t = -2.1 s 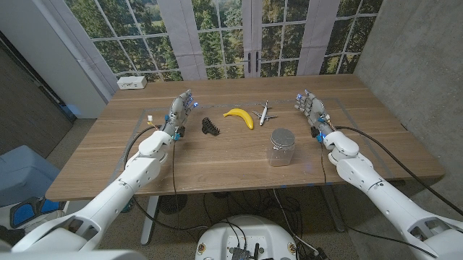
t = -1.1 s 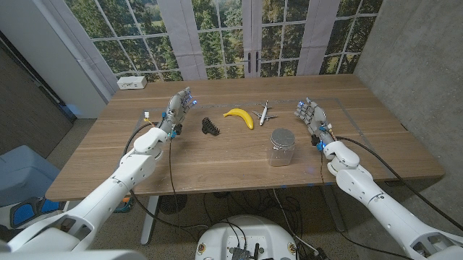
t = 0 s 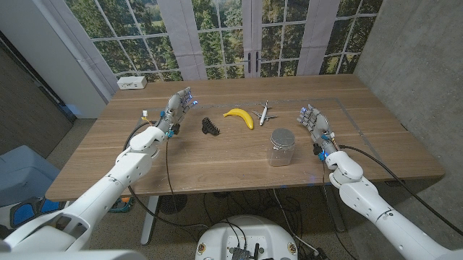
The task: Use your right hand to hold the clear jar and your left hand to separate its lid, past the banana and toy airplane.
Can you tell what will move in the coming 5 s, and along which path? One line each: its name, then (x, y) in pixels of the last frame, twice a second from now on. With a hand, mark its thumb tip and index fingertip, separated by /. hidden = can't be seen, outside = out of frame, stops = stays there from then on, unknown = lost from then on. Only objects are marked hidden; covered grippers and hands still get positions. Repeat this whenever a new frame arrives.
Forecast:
right robot hand: (302, 109)/(309, 105) (304, 113)/(310, 109) (305, 116)/(311, 113) (307, 120)/(313, 117) (310, 125)/(315, 122) (313, 129)/(318, 126) (314, 133)/(319, 130) (313, 136)/(318, 134) (313, 139)/(318, 138) (296, 143)/(312, 141) (283, 147)/(307, 142)

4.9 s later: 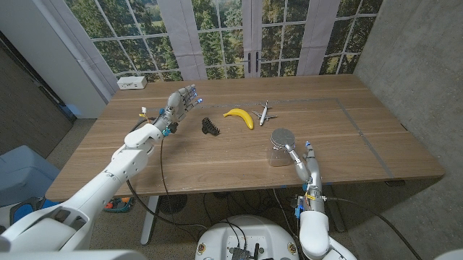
clear jar with silver lid: (281, 147) (281, 147) (281, 147) (281, 147) (280, 147) (280, 145) (279, 142) (278, 139) (279, 133) (279, 125) (276, 122)
right robot hand: (287, 146)/(307, 142) (275, 149)/(304, 142) (268, 150)/(301, 143) (264, 151)/(298, 143) (263, 151)/(297, 143) (265, 149)/(294, 144) (265, 146)/(288, 145) (264, 143)/(286, 142) (266, 137)/(290, 134) (266, 133)/(290, 124) (264, 131)/(288, 120)

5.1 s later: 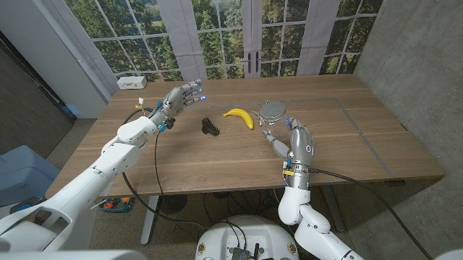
clear jar with silver lid: (276, 122) (273, 121) (269, 118) (267, 116) (265, 115) (263, 113) (261, 113) (259, 111) stops
left robot hand: (205, 97)/(200, 80) (206, 96)/(203, 78) (212, 95)/(212, 75) (218, 96)/(221, 75) (223, 96)/(229, 76) (227, 96)/(235, 77) (232, 101)/(242, 80) (236, 105)/(248, 83) (240, 110)/(252, 87) (242, 113)/(253, 91) (237, 112)/(252, 97)
right robot hand: (263, 131)/(287, 120) (261, 130)/(283, 118) (258, 128)/(279, 114) (257, 128)/(275, 111) (255, 127)/(273, 108) (254, 126)/(270, 106) (252, 126)/(268, 103) (250, 124)/(266, 102) (248, 123)/(264, 101) stops

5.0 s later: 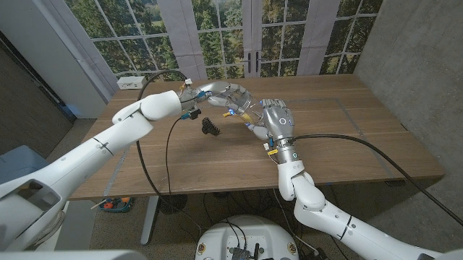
left robot hand: (237, 112)/(252, 97) (229, 117)/(250, 100) (228, 123)/(249, 95) (232, 126)/(247, 94) (239, 108)/(250, 83) (242, 98)/(247, 73) (244, 106)/(252, 79) (245, 111)/(256, 85) (240, 111)/(255, 88) (231, 112)/(249, 91) (227, 114)/(245, 96)

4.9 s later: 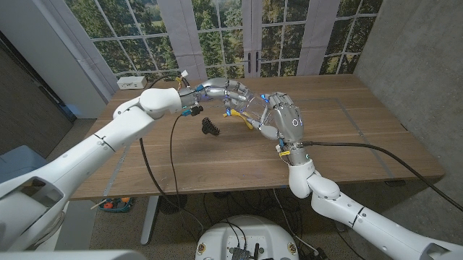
left robot hand: (228, 113)/(246, 99) (225, 115)/(242, 84) (238, 118)/(246, 87) (241, 100)/(252, 73) (240, 98)/(252, 74) (241, 104)/(255, 81) (242, 108)/(256, 85) (242, 109)/(257, 86) (238, 110)/(255, 87) (231, 112)/(251, 92) (227, 116)/(248, 92)

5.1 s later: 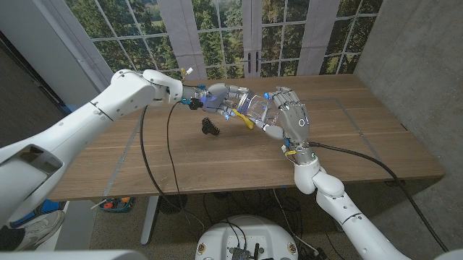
clear jar with silver lid: (260, 107) (260, 107) (262, 107) (264, 106) (266, 105) (269, 104) (271, 103) stops
left robot hand: (227, 117)/(249, 90) (225, 121)/(239, 95) (231, 124)/(247, 91) (239, 109)/(249, 82) (243, 102)/(252, 77) (245, 101)/(256, 74) (247, 100)/(260, 72) (245, 102)/(263, 77) (251, 105)/(265, 82) (246, 107)/(265, 83) (243, 108)/(264, 84)
right robot hand: (250, 118)/(265, 95) (253, 118)/(267, 94) (253, 118)/(268, 95) (255, 117)/(271, 94) (257, 116)/(274, 92) (259, 114)/(276, 91) (260, 112)/(279, 90) (258, 111)/(277, 90) (258, 112)/(276, 90) (260, 113)/(279, 90) (261, 114)/(280, 91)

